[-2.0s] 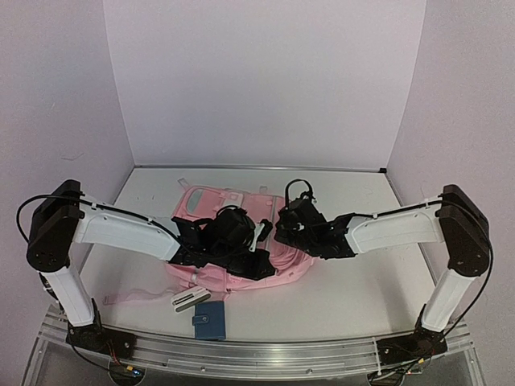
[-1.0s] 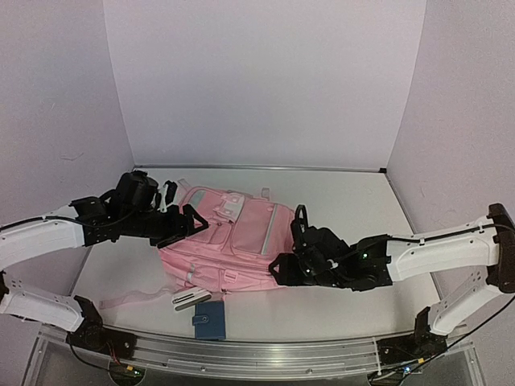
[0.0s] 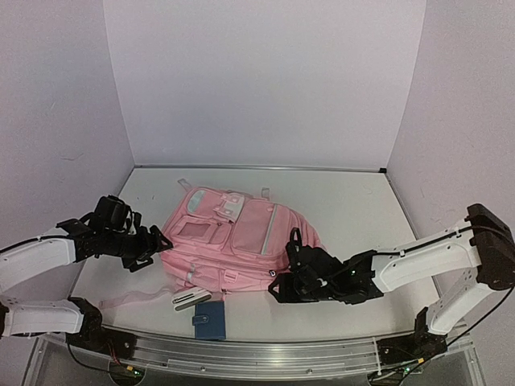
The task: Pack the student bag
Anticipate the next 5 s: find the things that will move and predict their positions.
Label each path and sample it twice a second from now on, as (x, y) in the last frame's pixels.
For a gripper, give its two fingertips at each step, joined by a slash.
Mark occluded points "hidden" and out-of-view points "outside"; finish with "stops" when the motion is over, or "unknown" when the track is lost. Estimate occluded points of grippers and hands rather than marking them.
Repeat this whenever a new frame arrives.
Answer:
pink backpack: (233, 240) (233, 239) (231, 236) (238, 224) (238, 223) (238, 223) (238, 223) (239, 222) (233, 225) stops
left gripper: (173, 246)/(153, 261) (173, 242)/(160, 253) (171, 235)/(167, 239) (182, 212)/(180, 214) (191, 202)/(177, 214) (201, 217)/(186, 232) (208, 223)/(197, 235) (206, 222)/(204, 225) (187, 216)/(185, 219) (178, 193)/(173, 197) (232, 208)/(225, 213)
right gripper: (268, 287)/(278, 300) (272, 279)/(277, 289) (280, 271)/(282, 277) (285, 252)/(286, 256) (281, 255)/(283, 259) (280, 256)/(282, 260) (280, 256)/(282, 260) (282, 254)/(283, 258) (284, 243)/(286, 246) (279, 248)/(280, 251) (280, 248)/(282, 252)

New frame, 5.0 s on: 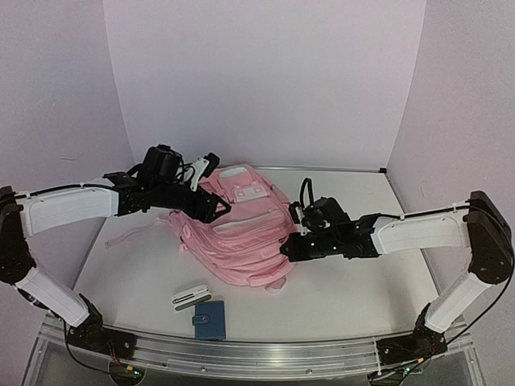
pink backpack: (231, 225) (235, 229) (239, 232) (242, 235) (238, 235) (235, 236) (238, 236) (238, 236) (244, 234) (245, 231) (243, 229)
left gripper: (231, 207)/(224, 212) (244, 218)/(238, 222) (256, 228)/(251, 233) (266, 236)/(262, 241) (257, 234)/(252, 239) (243, 230)/(238, 236) (204, 226)/(196, 236) (201, 236)/(183, 251) (202, 234)/(200, 236) (199, 226)/(198, 228) (198, 225)/(196, 228)
right gripper: (280, 249)/(282, 252) (286, 247)/(287, 251) (291, 246)/(293, 249) (296, 244)/(297, 247) (293, 233)/(294, 236) (291, 225)/(293, 228) (296, 227)/(297, 230) (297, 228)/(299, 231) (300, 233)/(302, 236) (297, 231)/(299, 234) (289, 214)/(290, 217)

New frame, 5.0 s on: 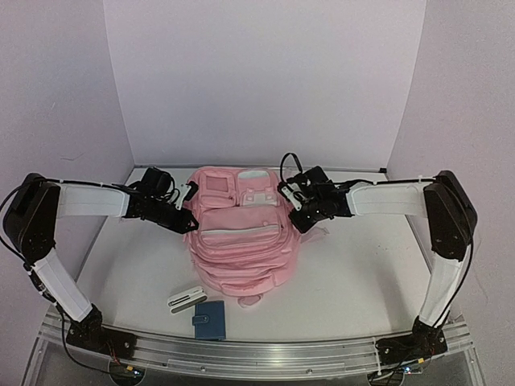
white stapler: (187, 300) (187, 300) (187, 300) (186, 299) (185, 299) (183, 299) (181, 299) (181, 299) (181, 299) (180, 299) (174, 299)
blue wallet: (210, 320) (210, 320) (210, 320) (209, 320) (209, 319) (205, 318) (204, 318) (203, 317) (203, 317) (201, 317) (196, 317)
left gripper: (198, 225)/(196, 228) (197, 224)/(196, 227) (194, 215)/(192, 217) (194, 215)/(192, 218) (195, 215)/(194, 217) (196, 214)/(194, 216) (196, 213)/(194, 216) (196, 213)/(194, 215) (196, 212)/(194, 215) (197, 210)/(195, 213) (199, 205)/(197, 207)
right gripper: (289, 215)/(291, 218) (284, 208)/(286, 211) (303, 170)/(317, 191) (280, 213)/(302, 226) (261, 226)/(285, 234) (256, 241)/(281, 247) (260, 254)/(284, 259) (265, 257)/(280, 261) (266, 255)/(269, 258) (264, 256)/(266, 259) (253, 262)/(256, 265)

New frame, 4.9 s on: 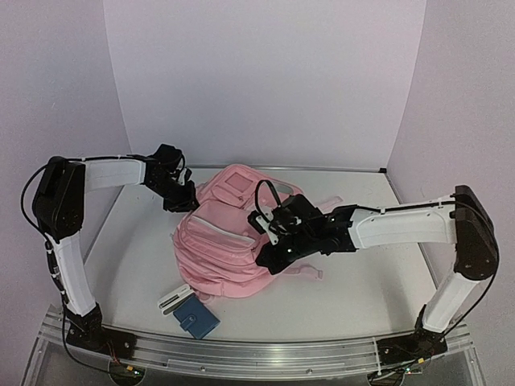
pink backpack: (235, 231) (235, 233) (236, 233) (236, 233) (239, 232) (247, 230) (256, 229) (265, 228) stops
white stapler: (176, 299) (167, 300) stops
left gripper: (199, 206)/(197, 208) (200, 202)/(198, 204) (192, 194)/(177, 201) (184, 212)/(164, 222) (185, 235)/(173, 243) (201, 243)/(197, 246) (225, 254)/(221, 259) (249, 266)/(243, 271) (256, 268)/(249, 273) (261, 270)/(253, 275) (254, 271)/(252, 274)
right gripper: (256, 261)/(258, 264) (242, 269)/(245, 272) (257, 243)/(265, 252) (258, 235)/(268, 245) (255, 239)/(262, 245) (261, 238)/(264, 242) (266, 240)/(269, 243) (271, 241)/(274, 244) stops

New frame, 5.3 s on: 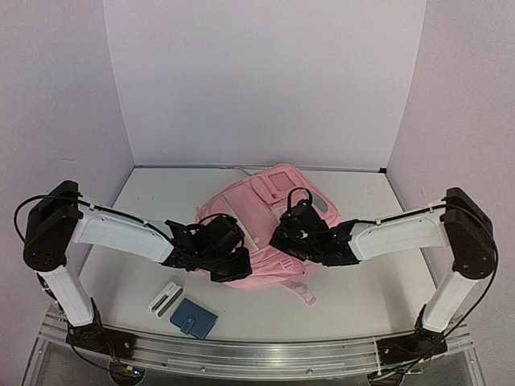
pink backpack: (266, 228) (268, 231) (268, 233) (268, 234) (267, 234) (264, 236) (267, 240) (269, 241) stops
left gripper: (252, 271)/(249, 273) (233, 255)/(230, 257) (216, 234)/(214, 236) (215, 232)/(213, 234) (214, 231)/(213, 233) (207, 226)/(206, 228) (216, 213)/(215, 216) (203, 232)/(191, 235) (179, 262)/(153, 264) (181, 285)/(152, 285) (182, 297)/(156, 295)
right gripper: (270, 242)/(272, 245) (274, 242)/(277, 245) (282, 243)/(284, 246) (253, 223)/(262, 245) (217, 243)/(229, 265) (224, 249)/(238, 266) (248, 243)/(254, 258) (257, 241)/(262, 252) (263, 238)/(265, 245) (269, 236)/(271, 242) (274, 234)/(276, 240)

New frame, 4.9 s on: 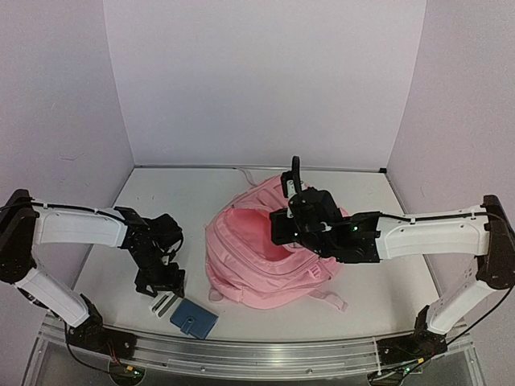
white stapler: (167, 299) (169, 298) (186, 266) (242, 231) (257, 229) (267, 232) hidden hidden hidden hidden hidden
left gripper: (183, 296)/(154, 295) (179, 297)/(161, 295) (194, 261)/(179, 264) (248, 224)/(234, 230) (257, 217)/(240, 228) (258, 215)/(237, 228) (224, 202)/(206, 216) (226, 200)/(213, 210) (232, 206)/(224, 212) (228, 212)/(225, 215) (226, 213)/(223, 216)
right gripper: (274, 234)/(276, 240) (274, 233)/(277, 240) (274, 233)/(277, 240) (274, 233)/(276, 240) (273, 233)/(276, 239) (273, 232)/(275, 238) (265, 229)/(271, 246) (256, 241)/(267, 261) (255, 248)/(266, 267) (257, 248)/(266, 267) (263, 246)/(270, 265)

